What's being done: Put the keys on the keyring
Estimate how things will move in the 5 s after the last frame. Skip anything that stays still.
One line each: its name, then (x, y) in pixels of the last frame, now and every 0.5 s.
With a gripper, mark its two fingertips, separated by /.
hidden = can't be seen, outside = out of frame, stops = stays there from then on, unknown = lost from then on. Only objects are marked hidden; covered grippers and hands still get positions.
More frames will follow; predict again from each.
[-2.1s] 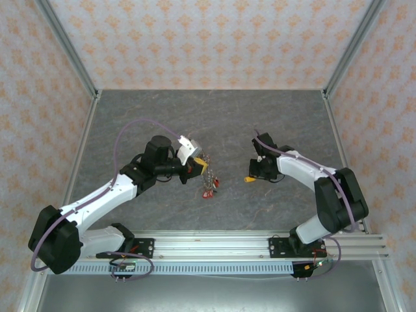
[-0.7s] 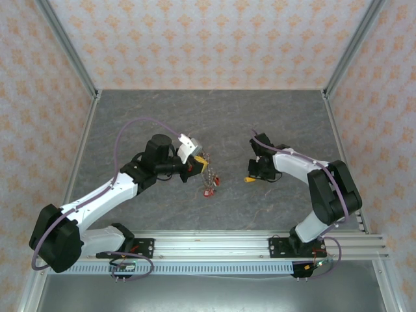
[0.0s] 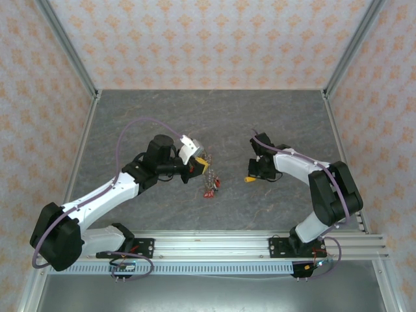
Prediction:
large keyring with red keys: (209, 173) (209, 173) (210, 174) (216, 179) (219, 182) stops
robot's left gripper: (208, 165)/(208, 165) (208, 165)/(208, 165) (208, 165)/(208, 165) (216, 173)/(216, 173) (218, 174)/(218, 174) stops
robot's right gripper: (256, 174)/(257, 175) (256, 173)/(256, 173) (250, 154)/(250, 154) (241, 154)/(241, 154) (235, 165)/(235, 165) (229, 171)/(229, 171) (222, 171)/(222, 171) (223, 168)/(223, 168) stops

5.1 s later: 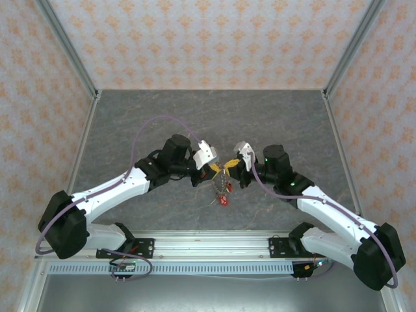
robot's right gripper: (226, 166)/(226, 166) (226, 166)/(226, 166) (227, 167)/(227, 167) (227, 168)/(227, 167) (229, 169)/(231, 166) (225, 176)/(226, 172) stops

